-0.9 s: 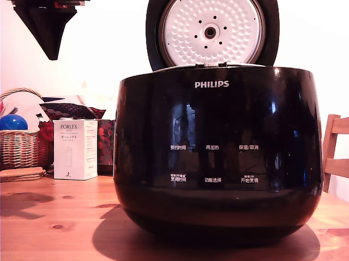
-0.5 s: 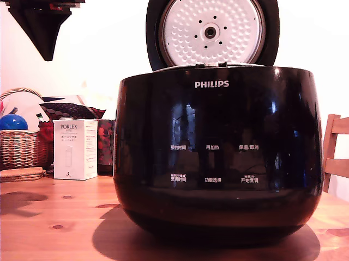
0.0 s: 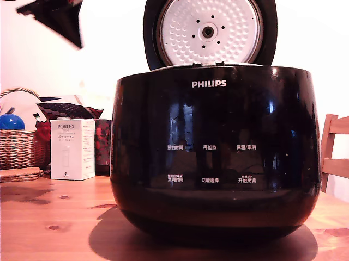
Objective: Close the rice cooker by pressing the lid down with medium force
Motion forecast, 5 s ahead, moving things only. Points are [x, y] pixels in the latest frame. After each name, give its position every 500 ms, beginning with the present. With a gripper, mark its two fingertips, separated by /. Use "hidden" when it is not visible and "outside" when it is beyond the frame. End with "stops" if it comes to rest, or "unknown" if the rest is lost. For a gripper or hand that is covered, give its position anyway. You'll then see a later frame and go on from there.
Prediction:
black rice cooker lid: [210, 29] [209, 29] [209, 28] [210, 28] [213, 29] [216, 32] [216, 29] [217, 30] [217, 32] [218, 34] [218, 41]
black robot gripper: [80, 48]/[82, 47] outside outside [186, 26]/[189, 24] [188, 39]/[191, 37] [200, 28]/[203, 26] [202, 9]/[205, 8] [200, 11]/[203, 9] [186, 22]/[189, 20] [178, 30]/[182, 28] [179, 33]/[183, 32]

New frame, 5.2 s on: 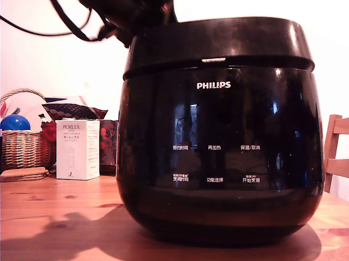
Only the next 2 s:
black robot gripper: [181, 34]/[184, 33] [199, 34]/[203, 33] [198, 38]/[202, 37] [197, 37]/[200, 36] [195, 34]/[198, 33]

